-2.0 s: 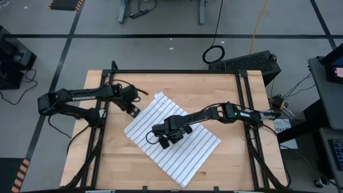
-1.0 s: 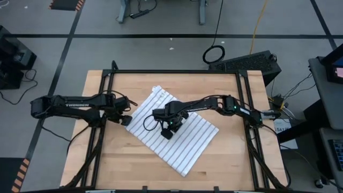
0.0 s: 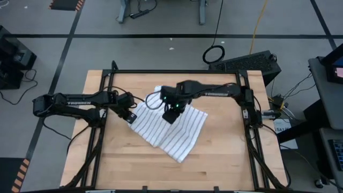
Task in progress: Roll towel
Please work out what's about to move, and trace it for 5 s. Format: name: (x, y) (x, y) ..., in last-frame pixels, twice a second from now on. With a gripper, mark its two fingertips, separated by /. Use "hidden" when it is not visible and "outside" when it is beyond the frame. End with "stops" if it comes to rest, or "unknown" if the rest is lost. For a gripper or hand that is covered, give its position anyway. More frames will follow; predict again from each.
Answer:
white striped towel: (168, 123) (169, 126) (169, 126) (169, 126) (172, 126) (174, 127) (176, 127) (176, 125) stops
robot's left gripper: (131, 118)/(131, 118) (133, 114)/(133, 114) (135, 114)/(135, 114) (135, 114)/(135, 114) (135, 113)/(135, 113) (142, 96)/(142, 96) (148, 96)/(148, 96) (148, 100)/(148, 100) (147, 107)/(147, 107) (147, 103)/(147, 103) (147, 103)/(147, 103)
robot's right gripper: (173, 117)/(174, 116) (165, 108)/(169, 105) (173, 95)/(178, 93) (175, 103)/(179, 100) (179, 107)/(179, 106) (186, 108)/(186, 108) (186, 111)/(189, 109) (185, 101)/(192, 96) (185, 97)/(191, 91) (190, 105)/(196, 99) (207, 128)/(214, 123)

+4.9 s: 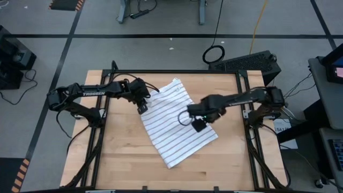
white striped towel: (176, 123) (176, 123) (177, 123) (179, 128) (181, 131) stops
robot's left gripper: (146, 103)/(147, 103) (147, 103)/(147, 103) (147, 102)/(147, 102) (153, 101)/(153, 101) (157, 95)/(157, 95) (159, 97)/(159, 97) (153, 96)/(154, 101) (148, 95)/(149, 99) (150, 97)/(151, 97) (151, 93)/(151, 94) (145, 95)/(149, 99)
robot's right gripper: (204, 125)/(211, 120) (208, 132)/(215, 128) (212, 135)/(215, 134) (212, 150)/(212, 150) (210, 158)/(211, 158) (217, 161)/(223, 159) (213, 127)/(220, 125) (207, 113)/(212, 111) (206, 109)/(211, 107) (203, 101)/(208, 100) (195, 92)/(199, 92)

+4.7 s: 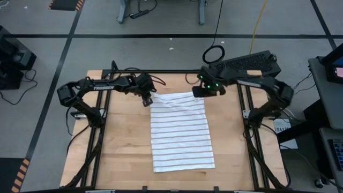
robot's left gripper: (149, 92)/(150, 95) (148, 100)/(152, 103) (149, 103)/(154, 106) (149, 102)/(153, 105) (148, 101)/(153, 104) (148, 97)/(153, 100) (149, 101)/(154, 102) (148, 97)/(153, 98) (152, 94)/(155, 96) (147, 92)/(148, 97) (153, 90)/(153, 96)
robot's right gripper: (200, 97)/(205, 97) (194, 88)/(199, 87) (195, 90)/(200, 89) (196, 92)/(198, 91) (201, 90)/(201, 90) (202, 90)/(203, 89) (204, 88)/(209, 86) (204, 89)/(208, 85) (199, 94)/(204, 93) (190, 101)/(195, 101) (191, 103)/(197, 102)

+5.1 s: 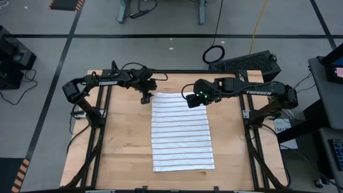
robot's left gripper: (153, 90)/(153, 96) (154, 89)/(154, 94) (148, 86)/(149, 91) (151, 91)/(153, 95) (153, 95)/(153, 96) (152, 86)/(153, 86) (157, 101)/(157, 101) (159, 125)/(159, 125) (155, 124)/(157, 128) (156, 125)/(159, 130) (161, 125)/(165, 129)
robot's right gripper: (192, 103)/(197, 101) (194, 102)/(199, 100) (194, 102)/(199, 100) (195, 102)/(200, 100) (195, 100)/(200, 98) (196, 99)/(200, 96) (200, 99)/(202, 96) (200, 105)/(200, 101) (202, 112)/(203, 109) (217, 107)/(219, 103) (210, 113)/(213, 112)

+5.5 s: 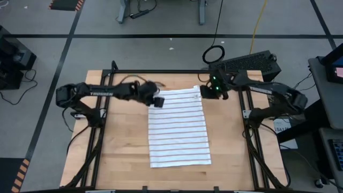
robot's left gripper: (157, 103)/(162, 104) (145, 89)/(155, 89) (146, 95)/(156, 96) (149, 99)/(158, 99) (155, 102)/(163, 101) (150, 91)/(159, 90) (149, 93)/(157, 93) (146, 91)/(155, 91) (145, 90)/(153, 91) (145, 91)/(154, 93) (145, 93)/(153, 95)
robot's right gripper: (202, 98)/(205, 98) (196, 87)/(202, 87) (199, 92)/(204, 91) (200, 97)/(205, 95) (202, 89)/(208, 87) (197, 88)/(202, 86) (197, 87)/(202, 86) (197, 90)/(202, 89) (196, 88)/(201, 88) (196, 91)/(201, 90) (198, 93)/(203, 92)

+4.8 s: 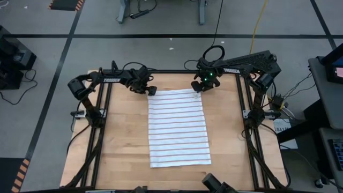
robot's left gripper: (145, 93)/(153, 95) (145, 93)/(154, 95) (146, 93)/(154, 95) (146, 94)/(154, 95) (146, 94)/(154, 95) (147, 94)/(154, 95) (149, 95)/(151, 95) (150, 95)/(150, 95) (150, 94)/(150, 95) (152, 94)/(152, 94) (159, 88)/(159, 88)
robot's right gripper: (197, 93)/(202, 91) (196, 90)/(201, 90) (196, 90)/(201, 90) (196, 92)/(200, 91) (195, 90)/(200, 89) (194, 88)/(198, 88) (196, 90)/(199, 89) (195, 91)/(201, 91) (196, 91)/(197, 91) (196, 92)/(196, 92) (194, 89)/(194, 89)

